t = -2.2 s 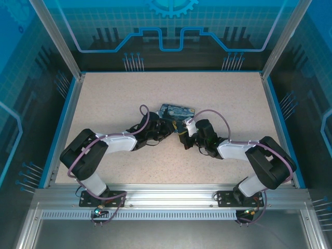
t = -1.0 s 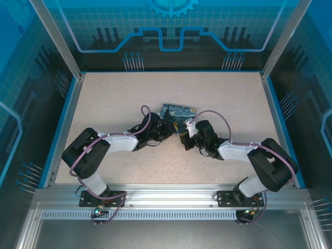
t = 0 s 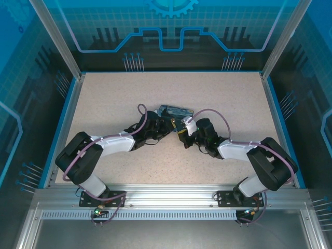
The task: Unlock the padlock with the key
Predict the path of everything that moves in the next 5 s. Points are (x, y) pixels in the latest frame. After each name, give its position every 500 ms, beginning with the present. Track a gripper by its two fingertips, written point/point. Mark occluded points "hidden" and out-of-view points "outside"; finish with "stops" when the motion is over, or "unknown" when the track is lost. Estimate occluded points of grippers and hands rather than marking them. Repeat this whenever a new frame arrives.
blue Starry Night patterned box: (175, 118) (177, 118) (178, 118) (179, 118) (180, 118) (181, 118) (181, 117) (182, 117) (180, 117) stops
robot's left gripper: (172, 129)/(174, 128) (173, 132)/(175, 131) (174, 134)/(176, 133) (173, 135)/(177, 132) (174, 134)/(178, 131) (175, 133)/(178, 131) (178, 136)/(180, 134) (176, 136)/(181, 133) (174, 136)/(180, 132) (173, 135)/(178, 131) (171, 134)/(177, 130)

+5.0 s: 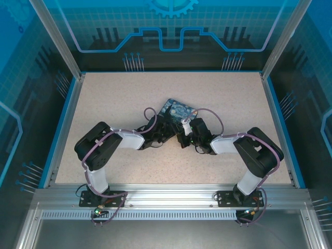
robot's left gripper: (171, 134)/(177, 130) (170, 133)/(175, 129) (172, 131)/(175, 129) (174, 130)/(176, 129) (175, 130)/(177, 128) (176, 129)/(178, 127) (176, 130)/(179, 128) (177, 130)/(179, 128) stops
robot's right gripper: (178, 136)/(178, 136) (177, 136)/(177, 136) (177, 135)/(177, 135) (178, 134)/(178, 134) (180, 135)/(180, 135) (181, 134)/(181, 134) (182, 134)/(182, 134) (182, 134)/(183, 134) stops

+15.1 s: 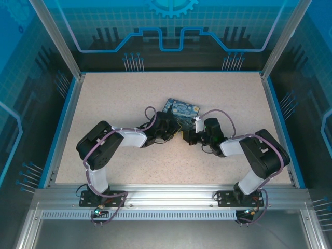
small brass padlock: (177, 131) (177, 131) (177, 131) (177, 131) (177, 130) (176, 128) (175, 126) (174, 123) hidden hidden hidden
small metal key: (181, 133) (181, 133) (181, 133) (181, 133) (180, 132) (179, 130) (178, 128) (176, 126) hidden hidden hidden
robot's left gripper: (178, 130)/(180, 128) (178, 130)/(180, 128) (178, 130)/(180, 127) (178, 130)/(180, 127) (177, 129)/(179, 127) (177, 129)/(179, 126) (174, 127)/(176, 125) (173, 123)/(175, 120) (175, 120)/(177, 118) stops
robot's right gripper: (182, 134)/(182, 133) (181, 130)/(181, 130) (182, 133)/(186, 132) (182, 133)/(183, 133) (181, 131)/(181, 131) (180, 131)/(182, 131) (184, 132)/(191, 128) (181, 132)/(189, 122) (178, 129)/(181, 120) (177, 127)/(179, 119) (177, 121)/(177, 119)

